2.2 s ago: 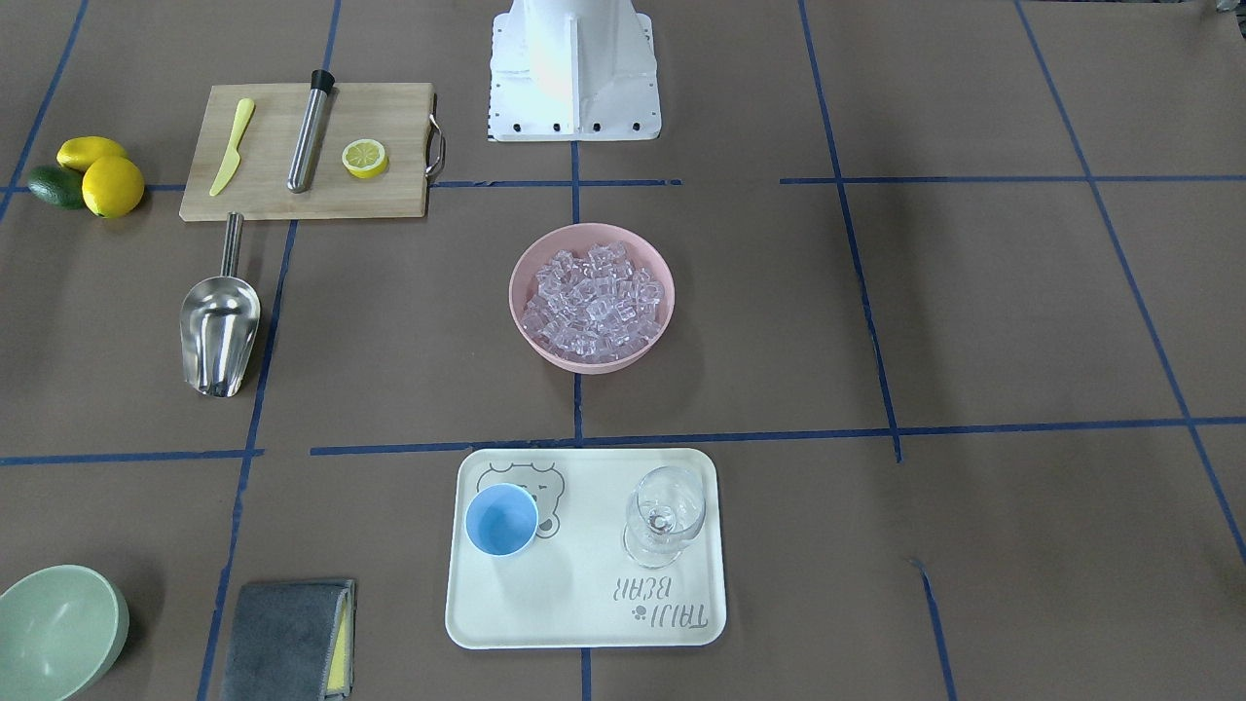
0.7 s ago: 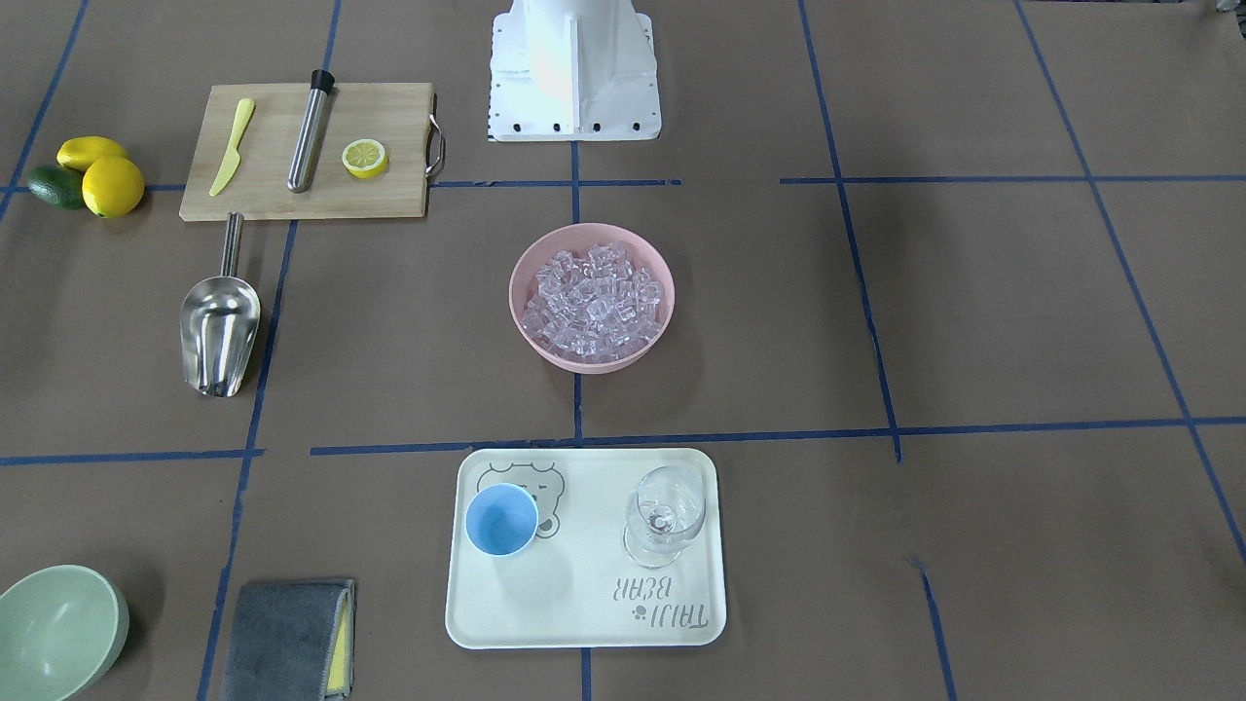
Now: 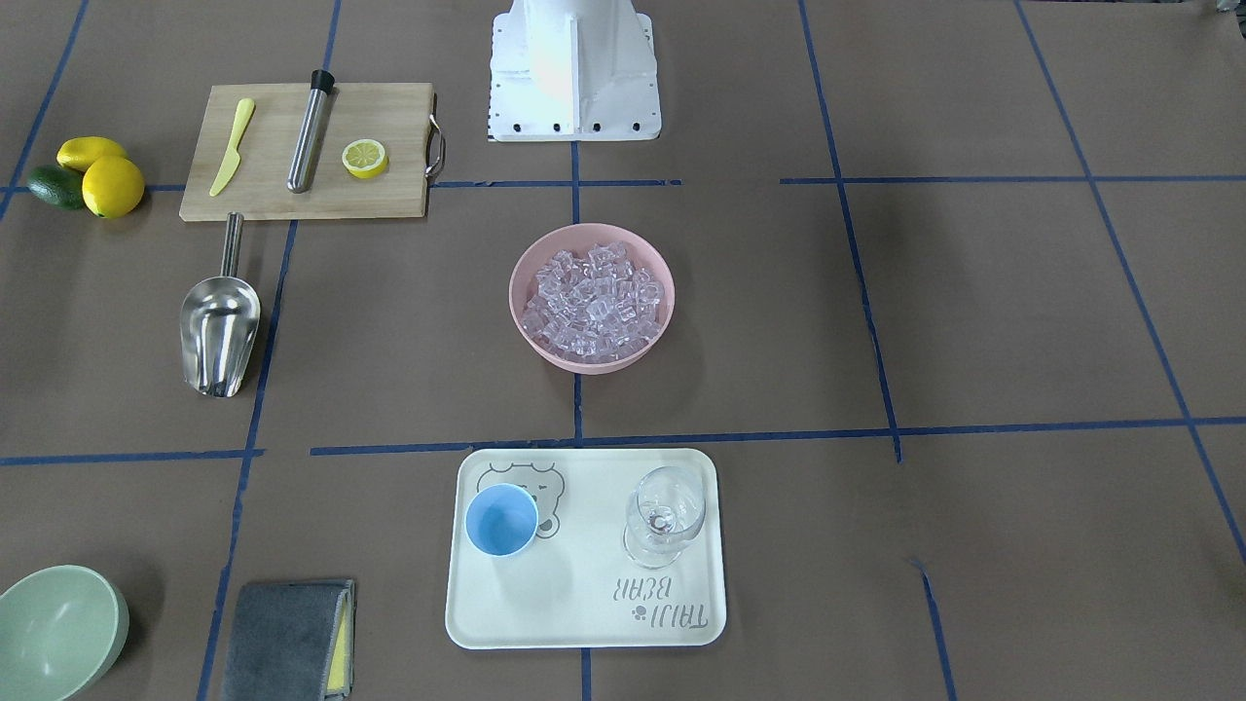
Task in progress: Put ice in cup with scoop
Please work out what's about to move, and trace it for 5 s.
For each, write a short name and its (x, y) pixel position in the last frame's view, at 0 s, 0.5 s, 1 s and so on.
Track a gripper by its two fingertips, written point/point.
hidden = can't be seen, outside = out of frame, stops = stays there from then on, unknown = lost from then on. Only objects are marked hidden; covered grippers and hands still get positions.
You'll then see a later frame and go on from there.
robot's left gripper: outside outside/(1180, 290) (1015, 333)/(969, 274) (852, 321)/(829, 259) (759, 320)/(741, 259) (688, 319)/(675, 260) (668, 349)/(654, 293) stops
robot's right gripper: outside outside (26, 311)/outside (143, 326)/(62, 345) (226, 307)/(150, 315) (224, 259)/(149, 267) (222, 233)/(146, 240) (227, 228)/(153, 234) (255, 224)/(186, 224) (260, 230)/(198, 228) (261, 234)/(217, 232)

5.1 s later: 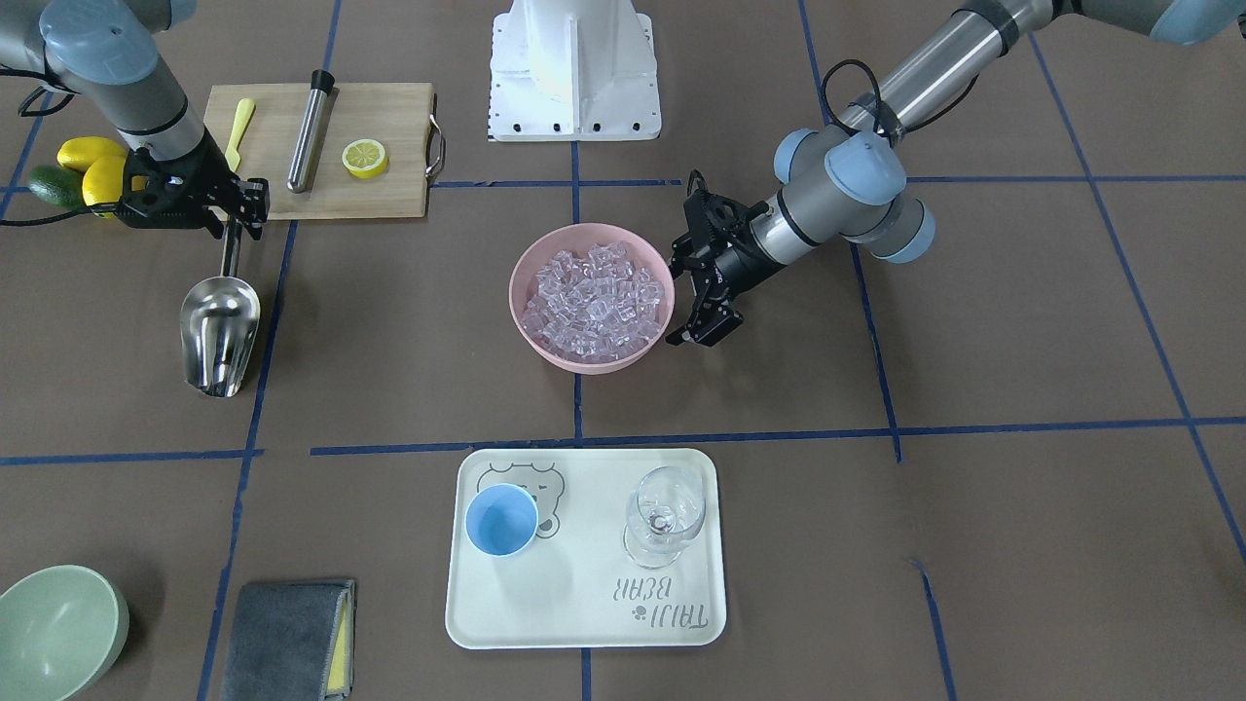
metal scoop: (222, 319) (223, 319) (252, 311) (292, 300) (348, 246) (402, 210) (451, 208) (495, 207) (507, 213) (517, 228) (528, 245)
robot's right gripper: (260, 234)/(220, 233) (247, 235)/(232, 235) (235, 236)/(219, 242) (225, 242)/(212, 253) (249, 189)/(235, 200) (316, 124)/(302, 135) (355, 113)/(342, 124) (404, 115)/(393, 127) (427, 125)/(416, 136) (436, 133)/(426, 145) (451, 166)/(441, 177)

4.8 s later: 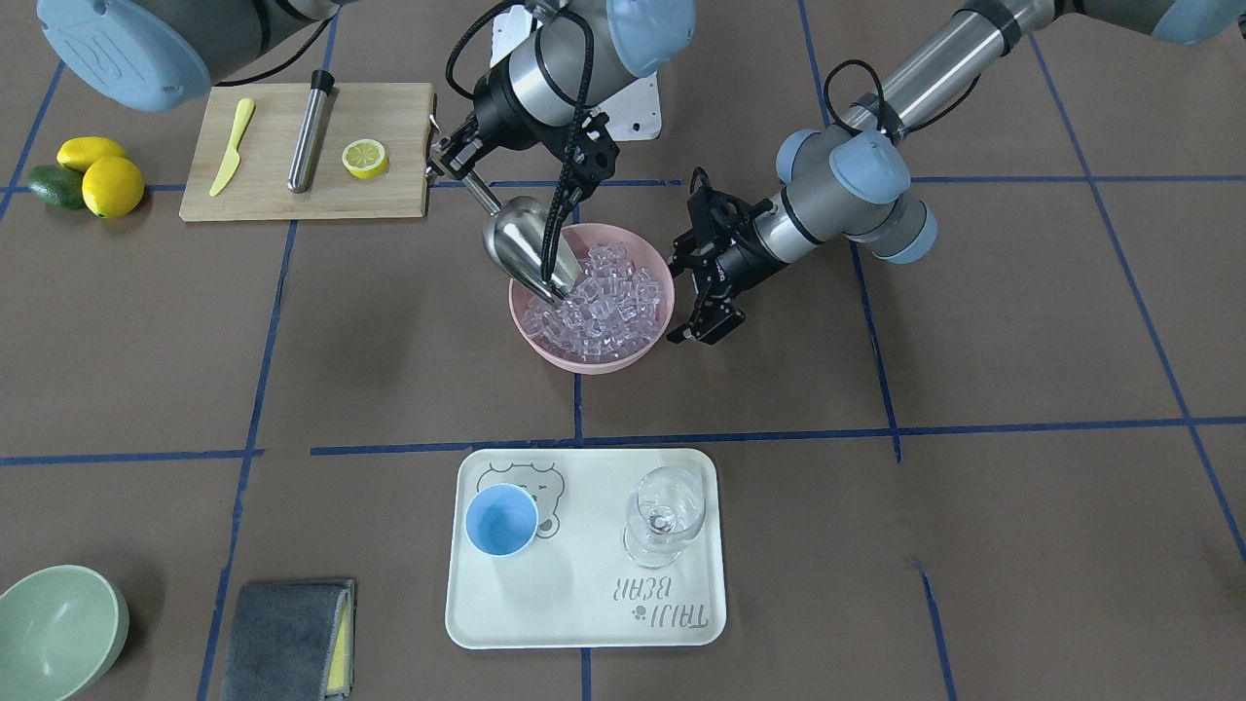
metal scoop: (522, 238) (537, 256) (553, 270) (560, 275) (558, 275) (555, 272) (551, 264) (539, 263) (491, 304) (467, 349) (442, 393)
small clump of clear ice cubes: (588, 300) (591, 306) (600, 312) (606, 313) (608, 309) (608, 303) (605, 295) (592, 297) (534, 351) (505, 398) (477, 444)
robot's right gripper: (445, 154)/(435, 166) (462, 182)/(453, 193) (475, 204)/(466, 215) (486, 225)/(478, 236) (477, 232)/(469, 243) (468, 231)/(460, 242) (464, 215)/(455, 226) (455, 209)/(443, 221) (433, 221)/(416, 230) (421, 249)/(402, 255) (404, 296)/(385, 303)

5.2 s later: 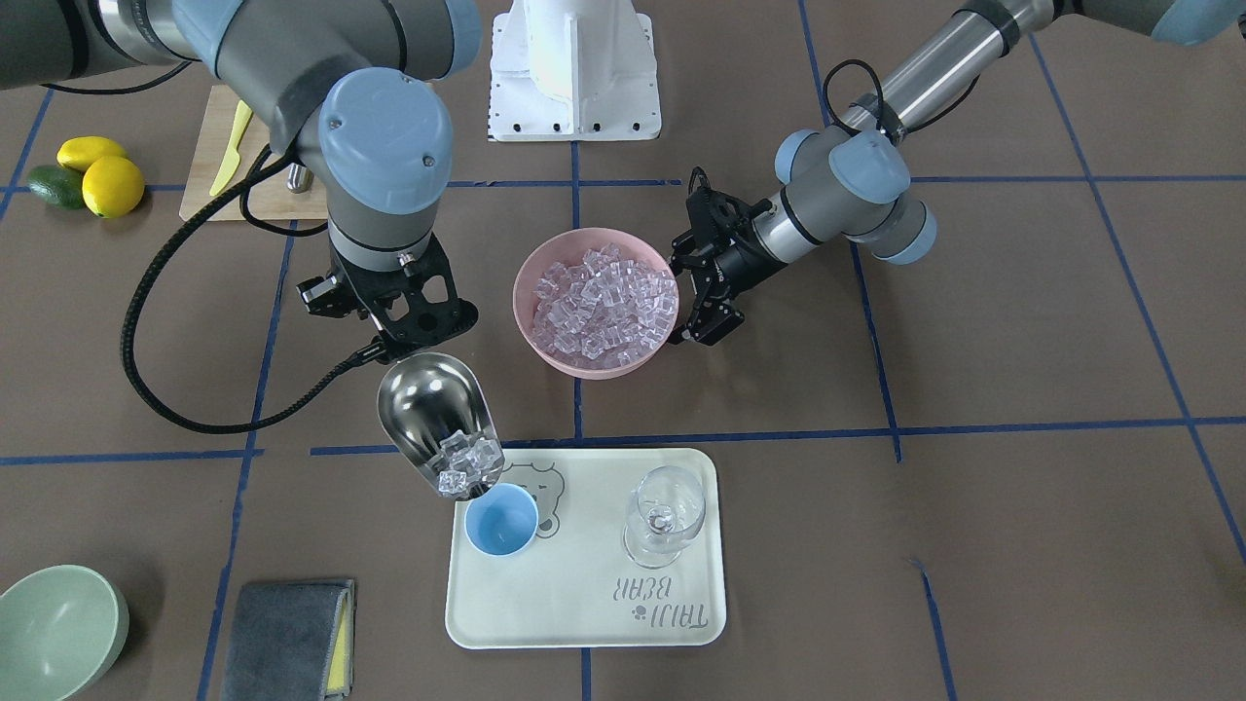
metal scoop: (432, 411) (427, 413) (421, 415) (417, 418) (417, 422) (417, 426) (412, 422) (407, 417) (410, 421) (405, 426) (316, 369)
small clump of clear ice cubes: (465, 463) (462, 465) (458, 466) (461, 474) (480, 499) (500, 525) stops
robot's right gripper: (382, 302)/(364, 310) (356, 304)/(338, 313) (338, 308)/(320, 320) (314, 310)/(297, 323) (307, 316)/(291, 329) (310, 316)/(294, 331) (296, 315)/(280, 331) (272, 309)/(257, 326) (287, 313)/(272, 331) (318, 322)/(300, 337) (306, 294)/(286, 304)

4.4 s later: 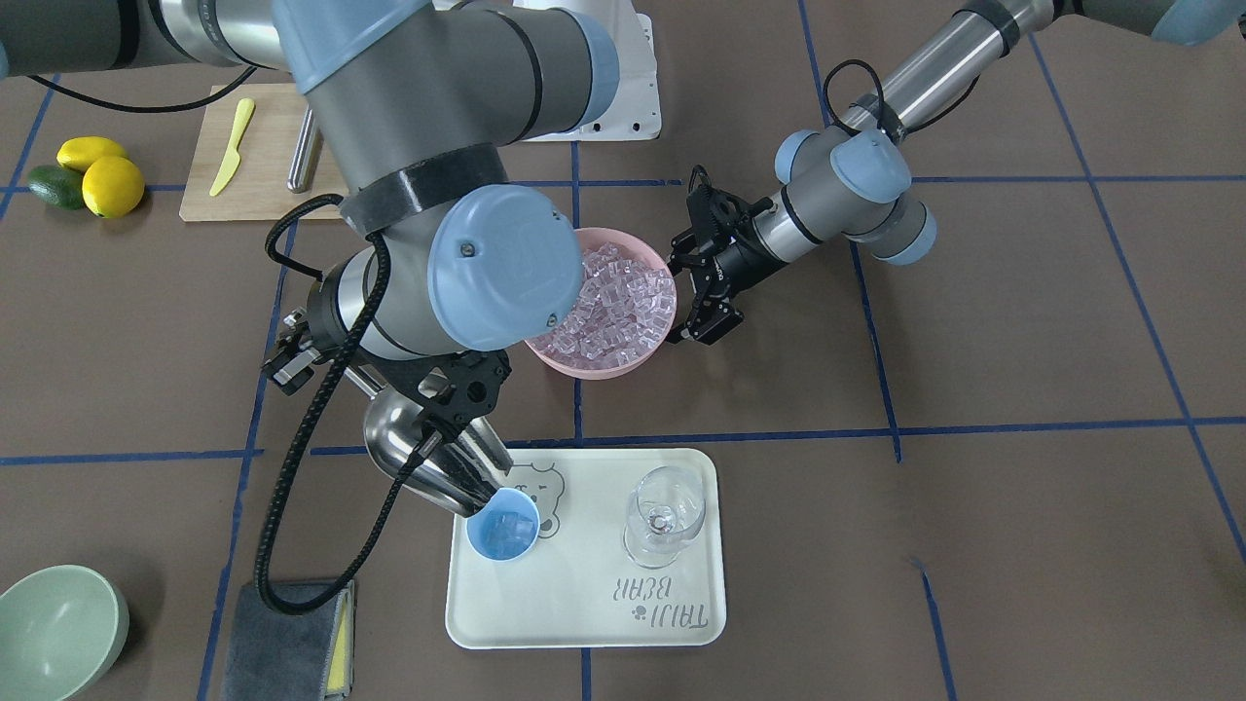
metal scoop: (426, 440) (337, 382) (248, 325) (178, 279) (151, 280) (170, 290) (194, 300) (211, 305) (216, 304) stops
robot's right gripper: (309, 322)/(292, 338) (313, 303)/(294, 314) (263, 235)/(241, 240) (193, 161)/(171, 162) (176, 180)/(158, 182) (214, 221)/(198, 223) (232, 222)/(216, 223) (234, 222)/(219, 223) (243, 220)/(227, 221) (255, 225)/(201, 229) (206, 246)/(132, 252)

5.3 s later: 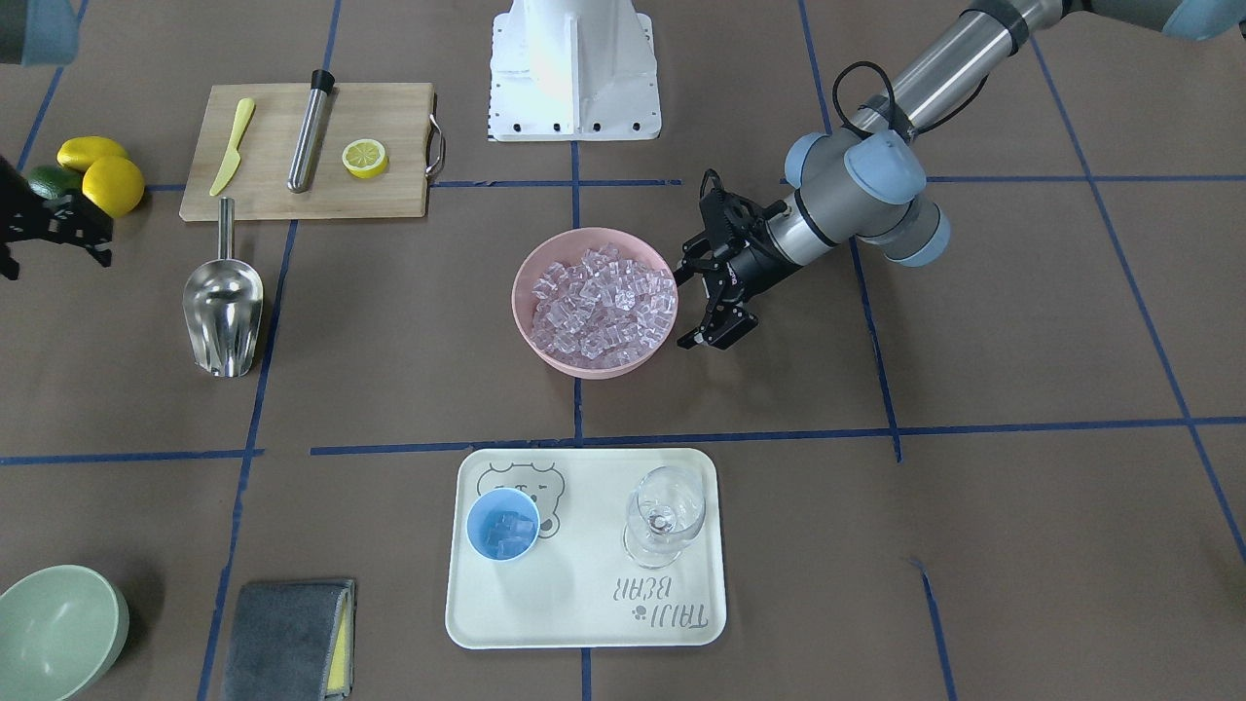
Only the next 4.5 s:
robot's left gripper: (677, 351)/(662, 295) (730, 368)/(712, 309) (869, 424)/(831, 362) (1092, 470)/(1023, 410) outside outside outside outside stops
robot's right gripper: (105, 260)/(20, 273) outside outside stops

